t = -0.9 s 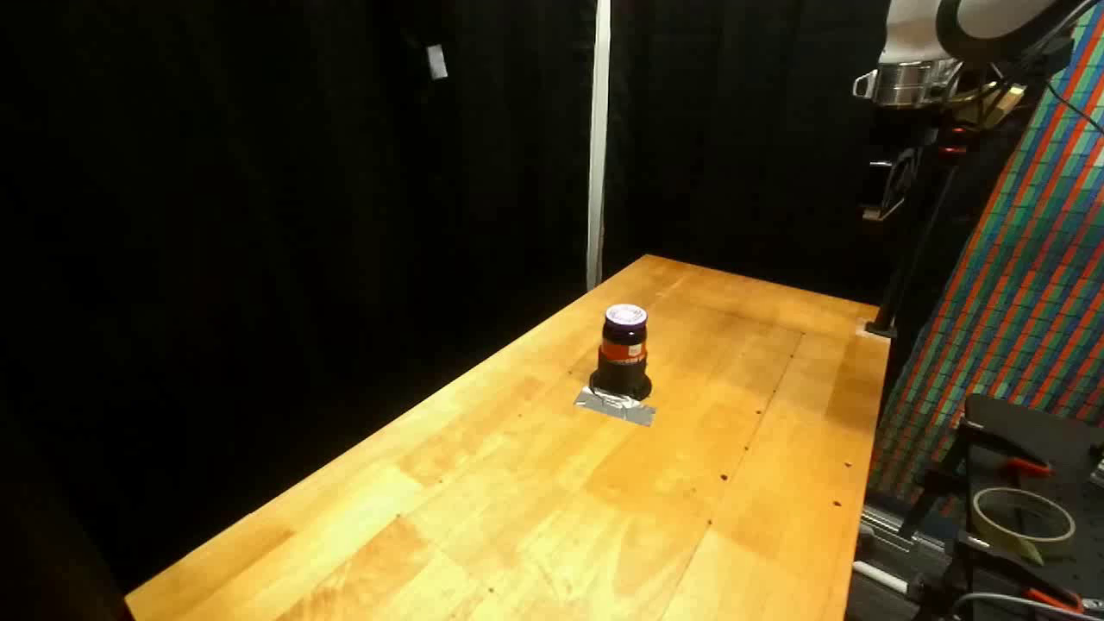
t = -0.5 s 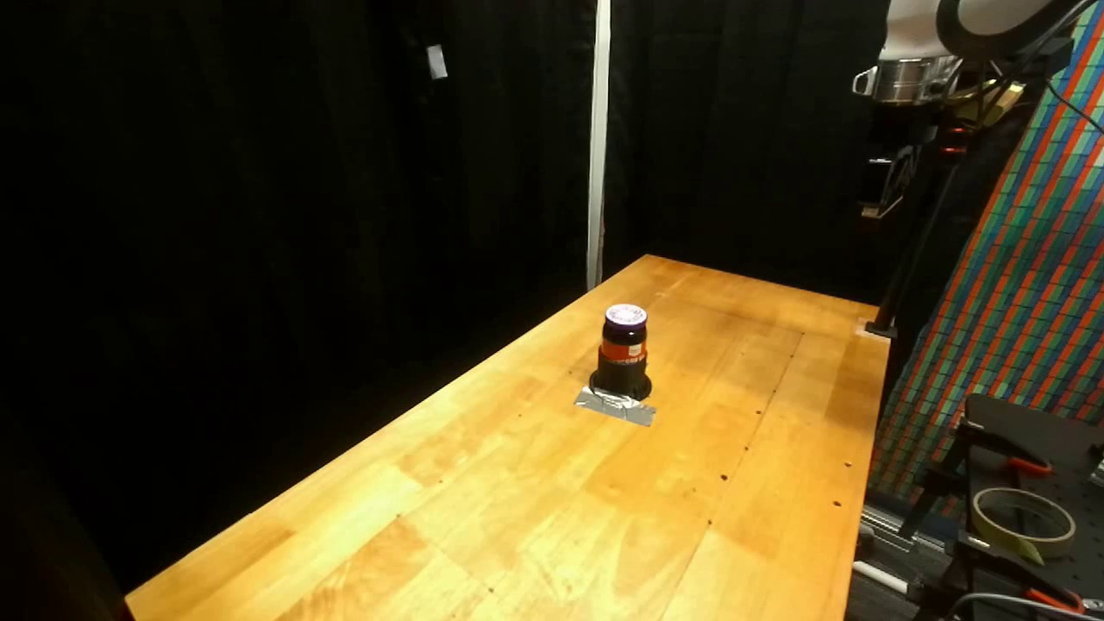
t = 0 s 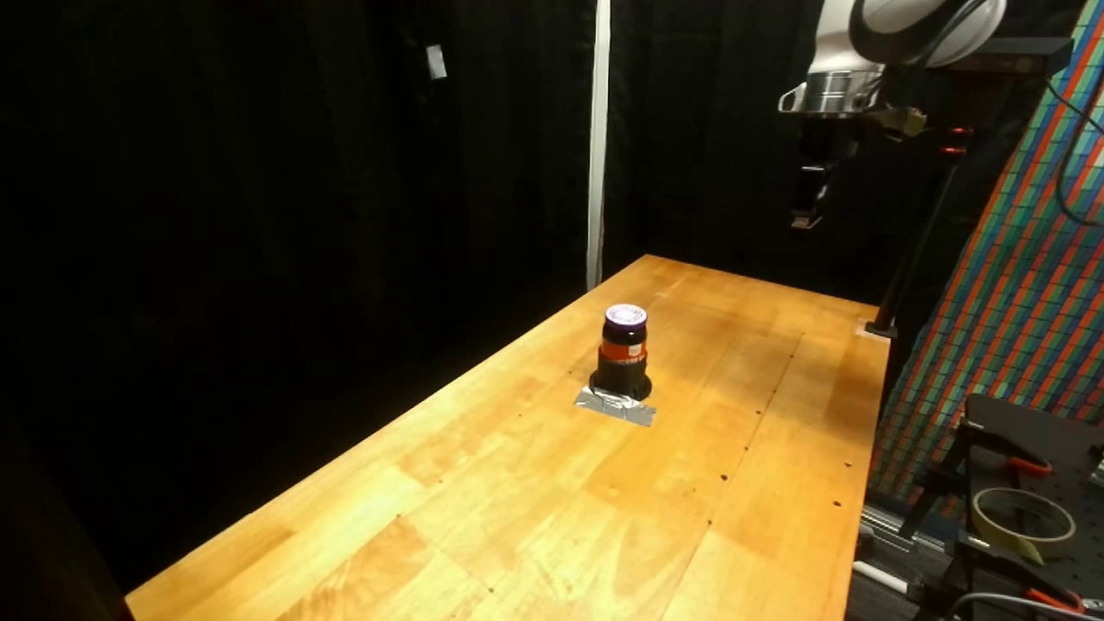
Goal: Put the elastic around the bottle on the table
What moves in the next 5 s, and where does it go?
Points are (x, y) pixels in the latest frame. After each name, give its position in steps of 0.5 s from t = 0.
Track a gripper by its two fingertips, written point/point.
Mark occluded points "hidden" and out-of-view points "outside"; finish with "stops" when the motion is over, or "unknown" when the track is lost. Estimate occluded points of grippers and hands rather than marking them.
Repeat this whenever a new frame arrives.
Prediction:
thin elastic band: (807, 221) (701, 264) (639, 282) (608, 304) (622, 313) (645, 320) (651, 323) (647, 325) (647, 324) (650, 327) (654, 330)
gripper: (811, 230)/(801, 241) (708, 267)/(694, 277) (650, 289)/(628, 297) (620, 313)/(593, 321) (631, 322)/(606, 337) (666, 323)/(651, 342) (663, 316)/(657, 338) (658, 313)/(656, 339) (670, 320)/(670, 333) (693, 334)/(693, 338) (694, 336)/(696, 341)

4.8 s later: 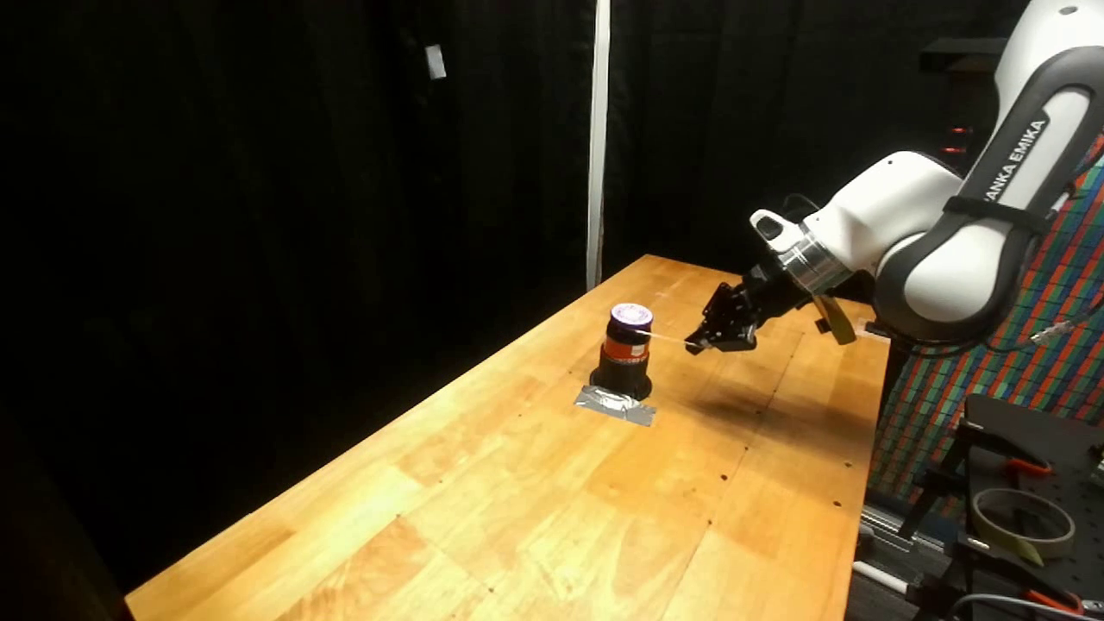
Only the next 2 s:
thin elastic band: (652, 333) (658, 326) (642, 327) (624, 330) (624, 330)
gripper: (687, 346)/(689, 352) (705, 323)/(705, 329) (683, 293)/(683, 298) (691, 288)/(689, 303) (710, 244)/(700, 277)

